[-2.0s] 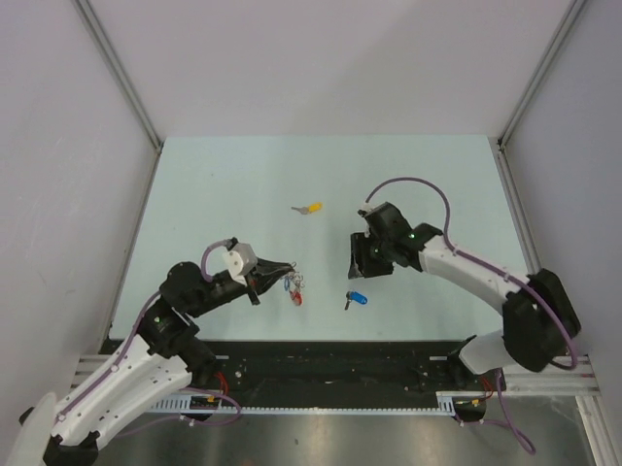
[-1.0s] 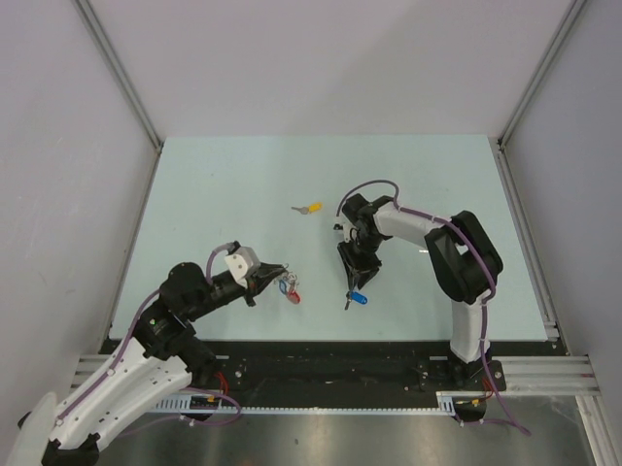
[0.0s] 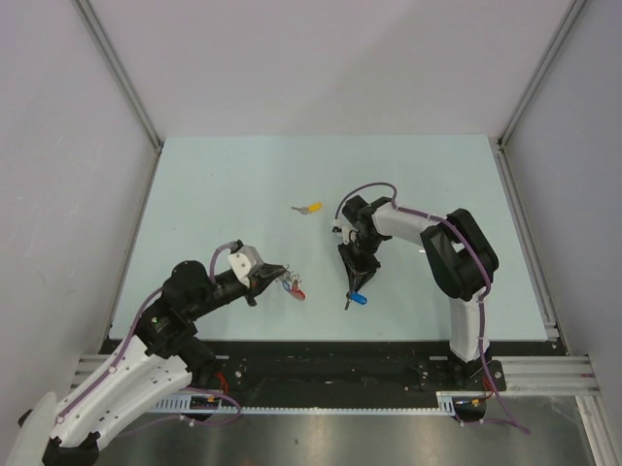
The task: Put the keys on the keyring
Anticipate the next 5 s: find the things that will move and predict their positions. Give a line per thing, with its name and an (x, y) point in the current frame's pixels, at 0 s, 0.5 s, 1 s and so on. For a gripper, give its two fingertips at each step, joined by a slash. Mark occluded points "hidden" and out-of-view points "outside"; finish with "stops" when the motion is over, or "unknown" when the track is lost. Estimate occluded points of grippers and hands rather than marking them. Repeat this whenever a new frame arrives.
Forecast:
red-handled metal keyring: (292, 284) (292, 283) (297, 280) (314, 275) (315, 274) (312, 282) (318, 288) (321, 284) (320, 283) (321, 288) (316, 289)
key with blue tag: (356, 299) (356, 300) (327, 272) (346, 247) (338, 262) (328, 269) (328, 275) (333, 274) (332, 274) (329, 275) (327, 277)
robot's left gripper: (285, 268)/(285, 268) (285, 267)/(285, 267) (289, 264)/(289, 264) (305, 255)/(305, 255) (316, 257)/(316, 257) (307, 264)/(307, 264) (312, 269)/(312, 269) (316, 268)/(316, 268) (317, 267)/(317, 267) (317, 269)/(317, 269) (312, 271)/(312, 271)
robot's right gripper: (352, 290)/(355, 289) (353, 289)/(353, 289) (331, 261)/(331, 261) (343, 242)/(343, 242) (344, 251)/(344, 251) (327, 262)/(327, 262) (328, 268)/(328, 268) (333, 265)/(333, 265) (333, 266)/(333, 266) (328, 266)/(328, 266) (327, 272)/(327, 272)

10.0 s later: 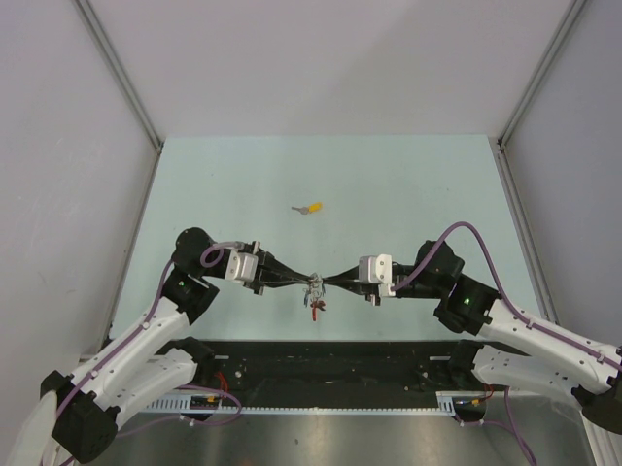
robot's left gripper: (311, 280)/(311, 280) (311, 280)/(311, 280) (312, 277)/(312, 277) (312, 274)/(312, 274) (314, 268)/(314, 268) (312, 268)/(312, 268) (315, 270)/(315, 270) (316, 274)/(316, 274) (316, 276)/(316, 276) stops
robot's right gripper: (322, 280)/(322, 280) (321, 281)/(321, 281) (320, 280)/(320, 280) (316, 275)/(316, 275) (313, 273)/(313, 273) (314, 272)/(319, 257) (328, 279)/(330, 264) (330, 269)/(333, 258) (326, 277)/(327, 272) (324, 279)/(325, 275) (324, 283)/(324, 283)

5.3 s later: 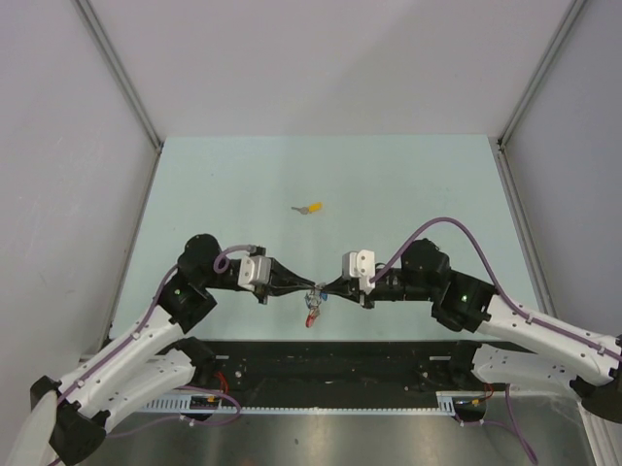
robot's left gripper: (315, 285)/(315, 285) (314, 289)/(314, 289) (313, 291)/(313, 291) (311, 290)/(311, 290) (307, 280)/(307, 280) (298, 274)/(300, 282) (301, 272)/(304, 289) (306, 283)/(309, 296) (309, 284)/(310, 292) (312, 286)/(312, 287) (312, 286)/(313, 293)

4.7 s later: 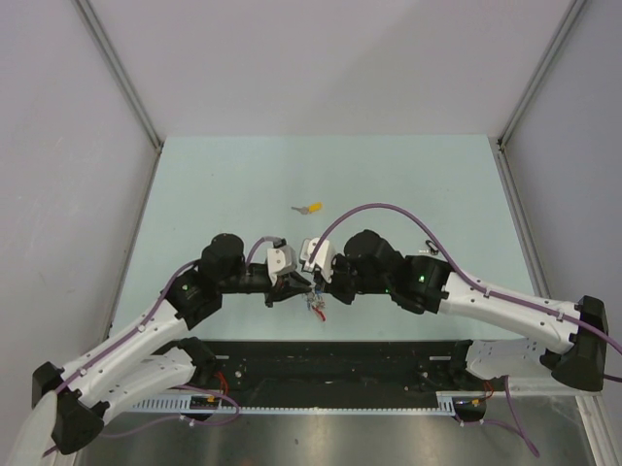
key with blue tag: (318, 289) (319, 291) (322, 293) (318, 288) (321, 291) (325, 295) stops
robot's left gripper: (311, 285)/(312, 288) (312, 287)/(313, 292) (312, 288)/(312, 288) (308, 285)/(308, 285) (306, 278)/(307, 281) (309, 275)/(313, 295) (315, 286)/(316, 300) (319, 284)/(319, 294) stops
robot's right gripper: (316, 287)/(316, 287) (315, 289)/(315, 289) (318, 286)/(318, 286) (320, 281)/(320, 281) (329, 281)/(329, 281) (327, 288)/(327, 288) (326, 291)/(326, 291) (324, 294)/(324, 294) (323, 293)/(323, 293) stops

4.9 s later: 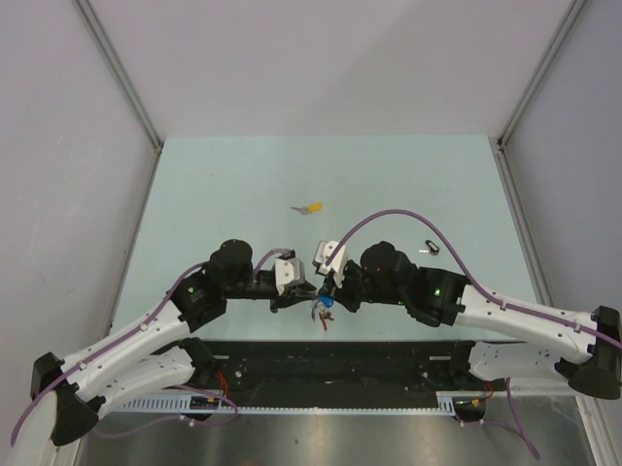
red-handled metal keyring: (322, 309) (319, 303) (312, 297) (317, 303) (318, 303) (317, 303) (316, 302) (316, 301) (317, 298) (313, 299) (326, 309)
key with blue tag: (326, 301) (323, 294) (318, 289) (314, 302) (316, 301) (315, 301) (314, 300) (312, 300) (311, 299) (311, 297) hidden
robot's left gripper: (317, 290)/(317, 296) (318, 291)/(318, 291) (311, 283)/(311, 283) (312, 289)/(312, 289) (312, 287)/(312, 287) (313, 286)/(313, 286) (312, 284)/(312, 284) (312, 284)/(312, 284) (312, 282)/(312, 282) (314, 277)/(314, 277) (302, 269)/(308, 281)
robot's right gripper: (319, 291)/(319, 291) (323, 287)/(323, 287) (330, 272)/(330, 272) (329, 279)/(331, 276) (322, 294)/(328, 281) (322, 283)/(328, 272) (319, 287)/(325, 276) (319, 284)/(321, 279) (319, 282)/(319, 282) (315, 282)/(315, 282) (325, 278)/(325, 278)

